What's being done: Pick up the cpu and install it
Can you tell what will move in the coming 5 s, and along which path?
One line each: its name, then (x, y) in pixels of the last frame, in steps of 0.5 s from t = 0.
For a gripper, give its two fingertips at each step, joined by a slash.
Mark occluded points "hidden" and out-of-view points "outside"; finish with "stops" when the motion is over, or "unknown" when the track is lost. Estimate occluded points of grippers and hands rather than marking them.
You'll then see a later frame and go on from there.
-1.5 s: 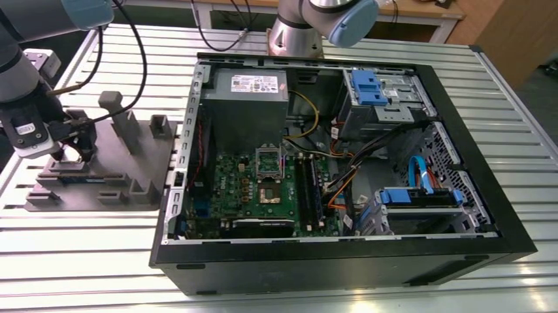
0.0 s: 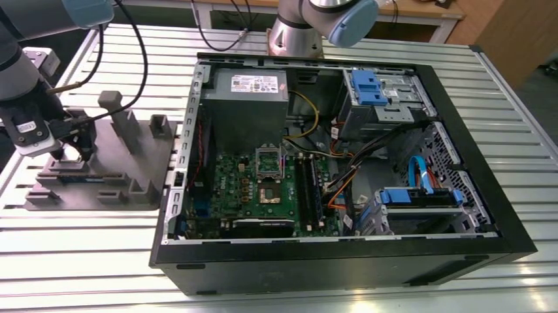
square silver cpu: (71, 154) (71, 154) (71, 154) (71, 153) (69, 151) (67, 148) stops
gripper: (92, 159)/(65, 159) (92, 159)/(65, 159) (91, 159)/(66, 159) (89, 159)/(68, 159) (87, 157)/(66, 157) (85, 154)/(63, 154) stops

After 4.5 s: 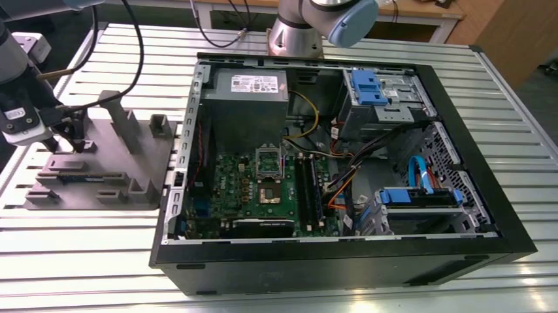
square silver cpu: (65, 145) (65, 145) (65, 145) (64, 144) (62, 142) (62, 142) (62, 141) (61, 141) (59, 138) stops
gripper: (83, 152)/(61, 152) (83, 152)/(61, 152) (83, 151)/(61, 151) (82, 151)/(61, 151) (81, 149)/(59, 149) (81, 149)/(58, 149) (80, 148)/(58, 148) (80, 148)/(58, 148) (80, 148)/(57, 148) (77, 144)/(54, 144) (76, 144)/(54, 144)

